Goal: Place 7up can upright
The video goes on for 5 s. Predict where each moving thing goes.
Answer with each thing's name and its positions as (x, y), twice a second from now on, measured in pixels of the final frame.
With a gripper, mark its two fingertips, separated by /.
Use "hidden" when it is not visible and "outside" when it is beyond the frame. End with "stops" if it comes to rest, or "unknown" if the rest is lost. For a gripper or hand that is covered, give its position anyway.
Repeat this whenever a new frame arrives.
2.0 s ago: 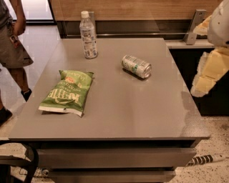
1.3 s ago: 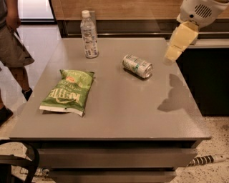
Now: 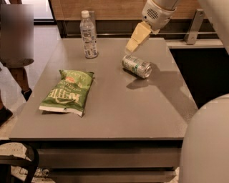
robot gripper with yellow fingers: (128, 53)/(153, 34) (123, 57)/(151, 37) (126, 61)/(153, 40) (127, 64)/(153, 41) (125, 65)/(150, 43) (124, 67)/(149, 46) (125, 70)/(150, 49) (124, 72)/(150, 52) (122, 72)/(147, 56) (123, 73)/(144, 59) (126, 72)/(139, 61)

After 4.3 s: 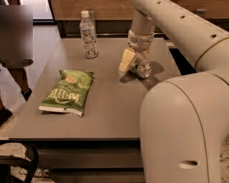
silver and green 7up can: (137, 66) (136, 67) (135, 66) (135, 66) (137, 65) (148, 58) (159, 51) (165, 46) (164, 37) (164, 30) (161, 28)
robot gripper with yellow fingers: (122, 73)/(145, 58) (125, 72)/(141, 60) (126, 71)/(138, 61) (126, 71)/(138, 60) (128, 70)/(140, 60) (138, 62)/(150, 52) (148, 56)/(159, 44) (153, 51)/(163, 38) (153, 42)/(162, 28) (153, 36)/(161, 21) (152, 34)/(160, 19)

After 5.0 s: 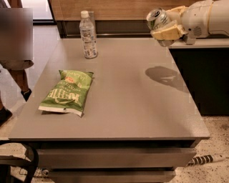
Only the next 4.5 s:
silver and green 7up can: (161, 28) (158, 31) (152, 38) (149, 41) (144, 44) (141, 48) (140, 56) (142, 57) stops
robot gripper with yellow fingers: (152, 34)/(160, 19) (148, 37)/(156, 23) (144, 42)/(150, 30) (141, 45)/(147, 34) (137, 48)/(143, 37) (133, 51)/(139, 41) (132, 58)/(139, 49) (134, 59)/(142, 50) (133, 60)/(141, 50) (133, 61)/(141, 51)

